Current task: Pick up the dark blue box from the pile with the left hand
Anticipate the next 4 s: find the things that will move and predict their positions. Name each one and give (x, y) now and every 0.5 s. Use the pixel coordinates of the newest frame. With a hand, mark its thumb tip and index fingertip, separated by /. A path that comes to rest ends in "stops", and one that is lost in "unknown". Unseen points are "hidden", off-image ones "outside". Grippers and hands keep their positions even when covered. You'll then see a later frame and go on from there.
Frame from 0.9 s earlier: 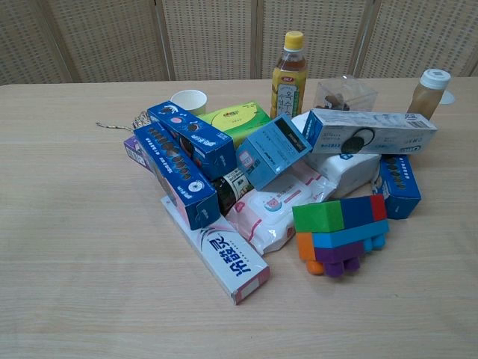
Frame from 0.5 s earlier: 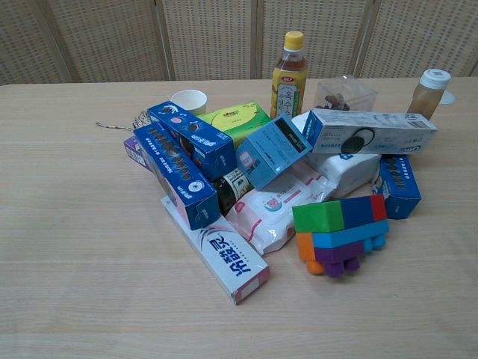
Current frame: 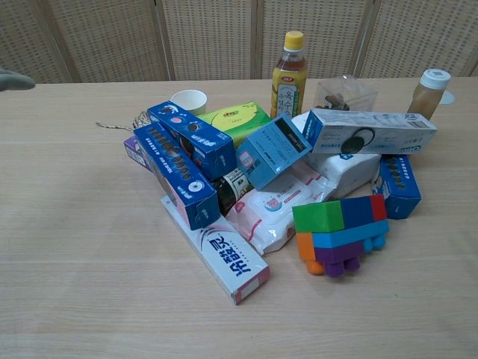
dark blue cookie box: (176, 174) (176, 174) (176, 174) (178, 174) (182, 167) (160, 137) (93, 73) (19, 45) (5, 48)
blue cookie box with pink marking: (192, 139) (192, 139) (192, 139) (194, 139) (202, 138) stops
white paper cup: (190, 107) (190, 107) (190, 107) (193, 106) (208, 102) stops
left robot hand: (0, 161)/(34, 84) (90, 183)/(129, 112) (141, 185)/(177, 111) (157, 186)/(189, 114) (167, 176)/(188, 112) (147, 155)/(161, 101) (85, 104)/(112, 40) (30, 89)/(50, 25) (11, 93)/(32, 27)

